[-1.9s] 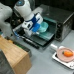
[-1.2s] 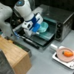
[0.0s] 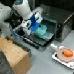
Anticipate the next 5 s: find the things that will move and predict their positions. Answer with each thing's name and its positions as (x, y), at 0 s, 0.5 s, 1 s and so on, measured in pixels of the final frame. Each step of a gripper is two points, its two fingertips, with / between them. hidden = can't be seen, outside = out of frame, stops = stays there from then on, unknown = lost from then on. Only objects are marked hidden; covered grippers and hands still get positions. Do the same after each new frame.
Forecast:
gripper: (34, 34)/(40, 27) (33, 33)/(39, 26) (33, 32)/(39, 26) (35, 32)/(41, 27) (41, 33)/(48, 27) (50, 35)/(56, 29) (58, 41)/(64, 34) (65, 48)/(70, 40) (70, 55)/outside (70, 55)/outside (70, 55)/outside

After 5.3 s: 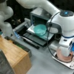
gripper: (70, 55)/outside (70, 55)/outside (69, 55)/outside (67, 54)/(73, 46) (66, 55)/(72, 48) (66, 58)/(72, 51) (66, 59)/(72, 52) (66, 59)/(71, 52) (65, 58)/(70, 51) (65, 56)/(69, 51) (66, 55)/(68, 52)

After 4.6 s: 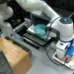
orange toy carrot: (68, 54) (68, 54) (68, 51) (69, 44) (69, 43) (68, 42) (68, 42) (70, 40) (70, 40) (65, 39) (55, 37)
gripper: (65, 56)/(69, 51) (66, 55)/(68, 52) (66, 52)/(68, 49) (66, 46)/(68, 43) (65, 45)/(68, 42) (64, 42)/(69, 41) (65, 41)/(71, 41) (68, 39)/(73, 39) (68, 39)/(73, 40) (64, 39)/(69, 40) (53, 37)/(57, 39)

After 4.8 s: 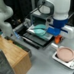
orange toy carrot: (58, 39) (51, 34) (44, 30) (40, 29) (39, 27) (39, 24) (38, 28) (38, 30) stops
gripper: (58, 38)/(62, 40) (49, 34)/(53, 36) (42, 29)/(45, 30) (38, 28)/(42, 29) (38, 26)/(41, 27) (37, 24)/(40, 25) (37, 24)/(41, 25) (36, 24)/(43, 25) (36, 24)/(44, 25) (35, 26)/(43, 26) (34, 32)/(43, 29)

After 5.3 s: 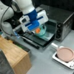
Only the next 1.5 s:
gripper: (34, 34)/(43, 29) (35, 35)/(44, 29) (36, 35)/(44, 29) (36, 35)/(44, 29)

